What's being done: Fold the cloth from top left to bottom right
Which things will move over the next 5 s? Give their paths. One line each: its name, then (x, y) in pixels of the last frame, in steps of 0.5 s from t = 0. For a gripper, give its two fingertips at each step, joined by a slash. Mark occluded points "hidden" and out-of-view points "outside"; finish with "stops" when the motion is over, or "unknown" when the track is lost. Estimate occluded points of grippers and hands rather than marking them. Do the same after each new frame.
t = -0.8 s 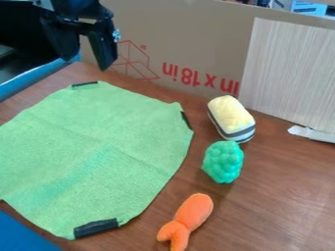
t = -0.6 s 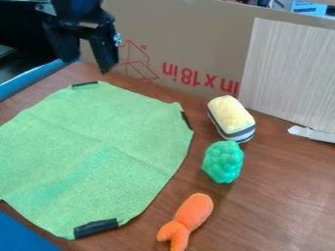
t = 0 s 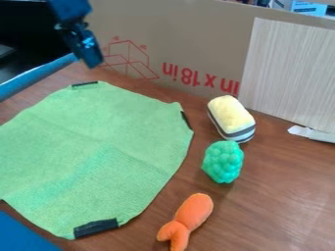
green cloth: (86, 151) (86, 151) (86, 151) (86, 151) (86, 151) (86, 154) (86, 157) (85, 161) (88, 165) (91, 170) (93, 174)
black robot gripper: (83, 58)/(94, 67) (77, 56)/(78, 69) (77, 60)/(77, 74) (77, 69)/(78, 84) (79, 81)/(80, 95) (83, 93)/(84, 104) (90, 106)/(90, 114) (96, 120)/(95, 124) (103, 142)/(101, 146) (109, 166)/(108, 170) (113, 182)/(111, 192)

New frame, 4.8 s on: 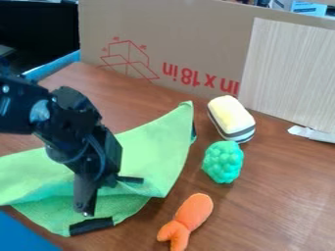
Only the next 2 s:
green cloth: (93, 172) (93, 176) (93, 180) stops
black robot gripper: (113, 181)/(111, 185) (113, 185)/(111, 201) (112, 189)/(111, 218) (113, 185)/(112, 219) (115, 178)/(115, 209)

